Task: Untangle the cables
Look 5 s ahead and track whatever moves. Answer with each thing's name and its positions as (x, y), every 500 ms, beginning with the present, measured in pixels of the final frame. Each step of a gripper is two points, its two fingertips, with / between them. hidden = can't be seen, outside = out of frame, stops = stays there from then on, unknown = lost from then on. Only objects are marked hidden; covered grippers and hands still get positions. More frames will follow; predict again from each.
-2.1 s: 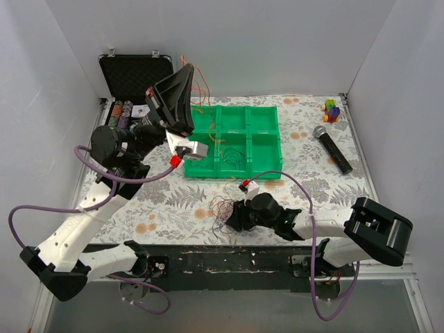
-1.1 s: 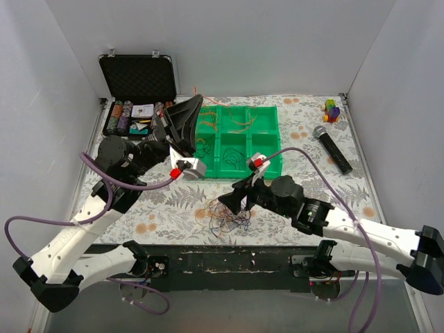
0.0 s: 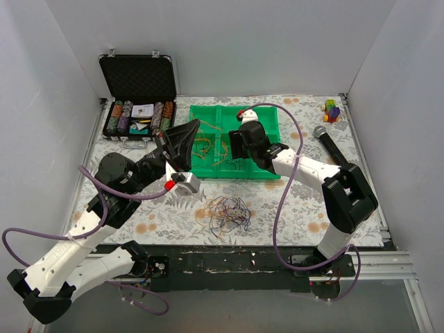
green compartment tray: (233, 142) (228, 145) (222, 149) (218, 152) stops
orange cable: (210, 142) (209, 142) (207, 142) (208, 145) (226, 147) (244, 141) (252, 137) (255, 139) (253, 144) (251, 150) (247, 160)
robot's left gripper: (200, 120)/(201, 121) (196, 121)/(197, 122) (192, 123)/(193, 124) (192, 126)/(193, 127) (209, 128)/(209, 129) (237, 126)/(238, 127) (248, 127)/(249, 129) (253, 121)/(254, 122) (249, 133)/(250, 134) (247, 133)/(248, 134) (242, 143)/(242, 144)
robot's right gripper: (234, 149)/(249, 145) (239, 148)/(253, 145) (243, 155)/(249, 154) (228, 169)/(237, 167) (237, 154)/(252, 154) (272, 164)/(287, 167) (280, 168)/(295, 171) (284, 167)/(298, 170) (285, 170)/(300, 173) stops

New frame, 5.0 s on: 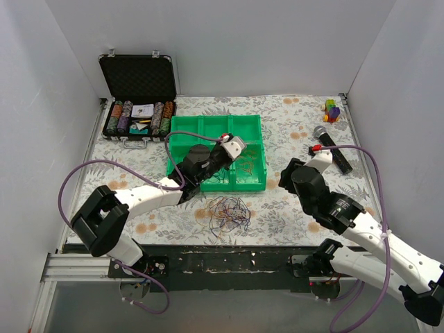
orange cable: (247, 160) (247, 169) stops
yellow cable: (214, 214) (214, 214) (214, 214) (214, 214) (214, 214) (214, 214) (214, 214) (216, 214) (218, 212) (221, 206) (226, 194)
robot's left gripper: (241, 144)/(242, 145) (246, 148)/(247, 149) (251, 154)/(251, 155) (243, 158)/(247, 165) (248, 134)/(257, 152) (220, 184)/(223, 204) (216, 203)/(217, 221) (219, 212)/(219, 219) (224, 206)/(224, 207) (223, 198)/(223, 200) (221, 183)/(221, 184)
robot's right gripper: (283, 172)/(297, 175) (282, 170)/(296, 173) (284, 169)/(298, 173) (282, 169)/(296, 173) (280, 168)/(293, 171) (274, 173)/(288, 175) (270, 176)/(283, 178) (269, 177)/(281, 178) (256, 186)/(267, 185) (235, 199)/(246, 196) (232, 216)/(239, 214)

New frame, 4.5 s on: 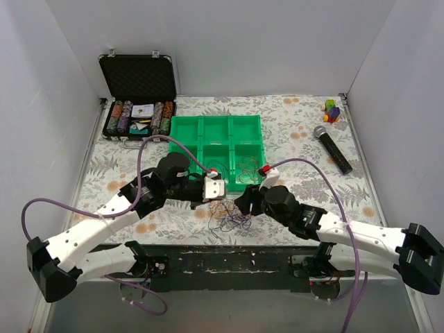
yellow cable: (221, 205) (226, 193) (224, 155) (211, 81) (214, 82) (221, 107) (203, 113) (191, 111) (192, 114) (192, 118) (191, 126)
robot's left gripper: (223, 198)/(223, 199) (220, 182)/(221, 183) (211, 126)/(212, 128) (195, 70)/(197, 71) (192, 56)/(194, 57) (207, 94)/(208, 95) (194, 102)/(195, 103) (182, 99)/(184, 100) (185, 105)/(186, 106) (183, 109)/(184, 110) (183, 124)/(184, 125)
robot's right gripper: (235, 200)/(246, 197) (232, 217)/(239, 215) (236, 220)/(239, 220) (240, 221)/(241, 221) (242, 222)/(243, 222) (248, 221)/(250, 221) (250, 221)/(252, 221) stops

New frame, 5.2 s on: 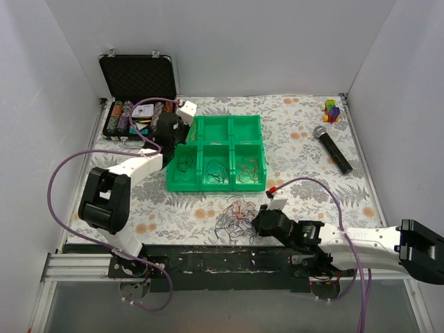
dark cable: (228, 225) (228, 225) (228, 225) (228, 225) (228, 225) (228, 225) (228, 225) (225, 227) (221, 197) (238, 147) (232, 138)
robot's left gripper: (182, 127)/(183, 127) (181, 125)/(182, 126) (180, 126)/(188, 131) (200, 128)/(212, 142) (221, 197)/(222, 213) (222, 219)/(222, 230) (222, 215)/(223, 224) (220, 223)/(220, 224) (227, 189)/(227, 190) (223, 136)/(224, 137) (218, 137)/(219, 139)

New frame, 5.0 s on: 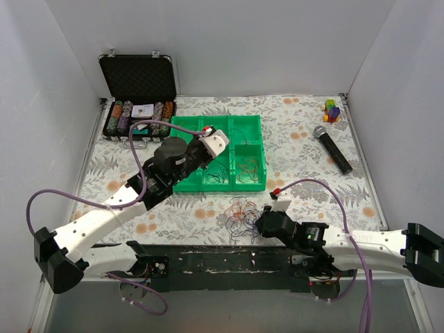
dark cable: (232, 138) (226, 147) (218, 163) (217, 168) stops
robot's left gripper: (218, 139)/(219, 140) (209, 144)/(210, 145) (205, 153)/(206, 154) (202, 162)/(203, 163) (208, 166)/(209, 167) (218, 155)/(219, 156) (214, 152)/(224, 163) (228, 181)/(233, 202) (246, 198)/(244, 220) (253, 205)/(251, 220) (255, 209)/(254, 214)

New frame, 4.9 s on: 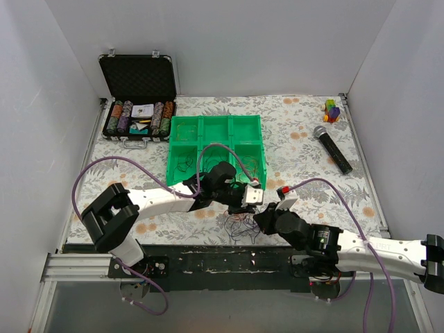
white cable: (243, 216) (241, 217) (236, 208) (234, 197) (235, 177) (236, 157) (233, 130) (236, 117) (233, 124) (229, 135) (235, 144)
robot's left gripper: (256, 208)/(255, 213) (252, 210)/(252, 211) (247, 182)/(247, 184) (249, 164)/(249, 166) (249, 150)/(249, 152) (245, 104)/(246, 106) (218, 25)/(220, 27) outside outside outside (224, 32)/(226, 33)
robot's right gripper: (254, 216)/(255, 215) (252, 216)/(257, 215) (253, 218)/(263, 217) (242, 208)/(253, 205) (235, 212)/(244, 208) (243, 220)/(251, 217) (246, 223)/(254, 221) (245, 224)/(254, 222) (245, 224)/(254, 222) (245, 223)/(257, 220) (241, 207)/(256, 198)

